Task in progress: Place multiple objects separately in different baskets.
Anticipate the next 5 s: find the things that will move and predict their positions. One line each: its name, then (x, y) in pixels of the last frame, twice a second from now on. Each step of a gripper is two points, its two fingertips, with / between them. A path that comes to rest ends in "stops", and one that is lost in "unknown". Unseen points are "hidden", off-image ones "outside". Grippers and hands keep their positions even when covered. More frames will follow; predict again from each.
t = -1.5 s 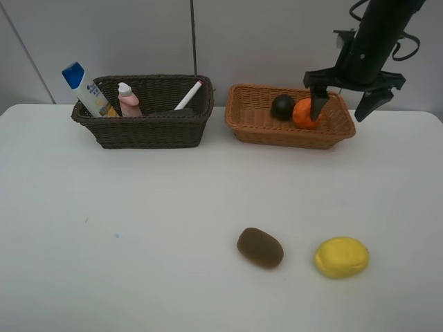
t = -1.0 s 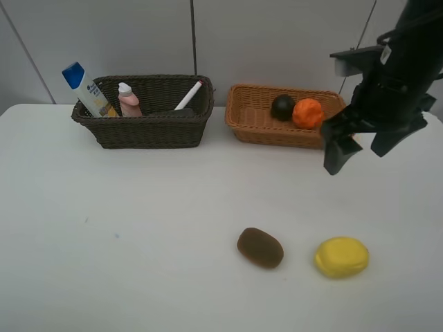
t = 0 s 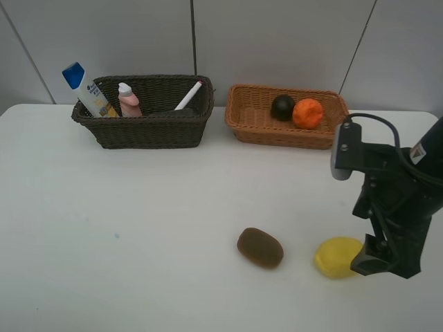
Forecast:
yellow lemon: (341, 257) (341, 257) (341, 257) (341, 257) (341, 257) (339, 253) (337, 250) (335, 246) (310, 161) (307, 91) (322, 92)
black robot gripper: (354, 269)/(359, 216) (349, 272)/(352, 219) (344, 275)/(346, 221) (342, 283)/(344, 229) (342, 293)/(342, 239) (338, 286)/(339, 235) (334, 278)/(337, 232) (330, 271)/(334, 228) (300, 187)/(313, 145) (292, 111)/(311, 77) (304, 100)/(331, 85)

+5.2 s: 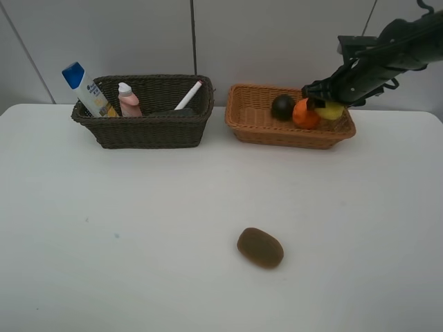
yellow lemon: (330, 108) (326, 115) (326, 120) (328, 121) (325, 120) hidden hidden hidden (325, 120) stops
brown kiwi: (260, 248) (260, 248) (260, 248) (260, 248) (260, 248) (260, 248) (260, 248) (261, 248) (263, 247) (265, 245) (269, 188)
dark round avocado: (283, 107) (282, 107) (280, 107) (277, 106) stops
black robot gripper: (311, 109)/(343, 104) (308, 111)/(344, 110) (313, 115)/(351, 116) (317, 129)/(358, 128) (300, 161)/(341, 153) (283, 200)/(316, 184) (266, 238)/(292, 214) (254, 263)/(277, 234) (252, 269)/(275, 237) (257, 269)/(274, 236) (258, 208)/(278, 178)

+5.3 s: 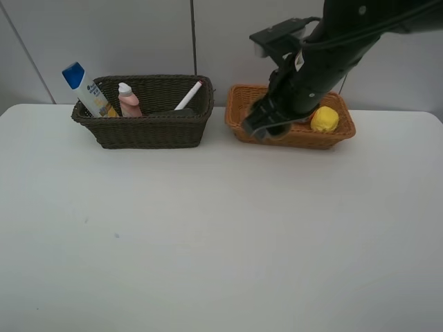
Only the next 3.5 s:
brown kiwi: (271, 122) (284, 100) (281, 117) stops
black robot gripper: (258, 138)/(281, 111) (269, 104)/(299, 97) (264, 116)/(305, 112) outside outside outside outside outside

